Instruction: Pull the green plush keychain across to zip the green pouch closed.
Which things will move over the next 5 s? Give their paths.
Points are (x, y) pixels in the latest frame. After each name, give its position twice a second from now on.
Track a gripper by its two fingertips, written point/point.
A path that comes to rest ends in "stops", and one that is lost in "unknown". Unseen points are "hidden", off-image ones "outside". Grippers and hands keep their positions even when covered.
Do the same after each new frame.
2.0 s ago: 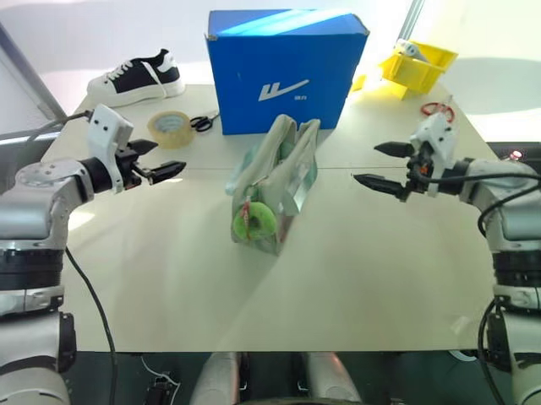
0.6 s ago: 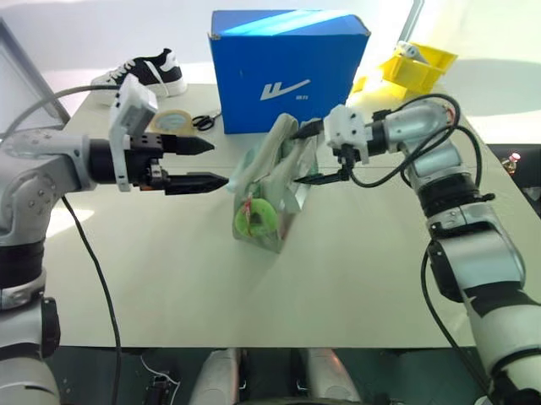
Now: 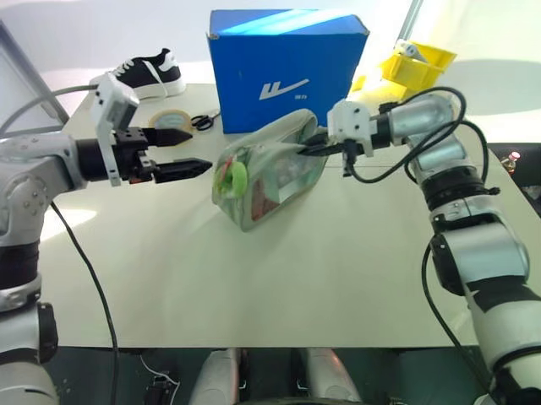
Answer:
green pouch with clear window: (270, 170) (287, 147) (276, 153) (271, 156) (269, 160) (267, 165) stops
green plush keychain: (231, 179) (237, 135) (217, 143) (207, 147) (203, 145) (200, 144) (200, 142) (202, 142) (198, 140) (208, 136) (225, 129)
left gripper: (193, 136)/(213, 164) (193, 131)/(214, 159) (196, 132)/(217, 160) (194, 136)/(215, 164) (189, 139)/(210, 165) (184, 141)/(205, 166) (172, 140)/(195, 164) (162, 131)/(187, 154) (186, 131)/(209, 148) (203, 129)/(224, 147) (219, 125)/(236, 148)
right gripper: (298, 143)/(297, 153) (311, 124)/(305, 132) (288, 128)/(282, 146) (296, 130)/(286, 157) (309, 145)/(303, 163) (323, 161)/(320, 169) (336, 142)/(330, 163) (318, 146)/(314, 165) (311, 152)/(307, 163) stops

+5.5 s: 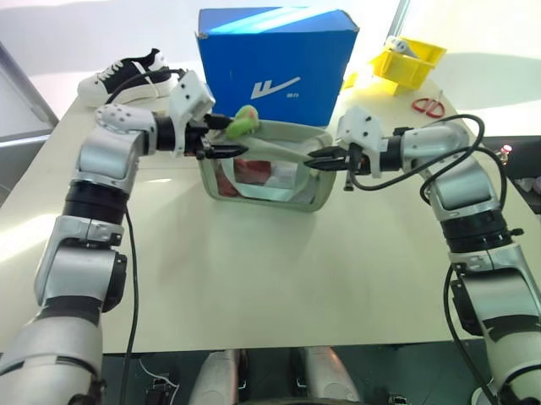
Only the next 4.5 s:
green plush keychain: (242, 123) (244, 126) (242, 127) (234, 126) (232, 127) (235, 115) (354, 94) (340, 142) (332, 173) (328, 179)
left gripper: (234, 121)/(249, 149) (205, 142)/(220, 164) (209, 156)/(213, 163) (208, 163)/(210, 165) (208, 164)/(211, 167) (209, 164)/(211, 167) (216, 163)/(218, 165) (215, 162)/(218, 165) (212, 160)/(217, 166) (200, 150)/(213, 168)
right gripper: (307, 154)/(303, 163) (306, 155)/(303, 164) (305, 155)/(301, 164) (264, 115)/(256, 147) (223, 112)/(216, 152) (239, 113)/(227, 124) (352, 92)/(349, 100) (337, 136)/(333, 148) (332, 156)/(327, 174) (351, 134)/(339, 159)

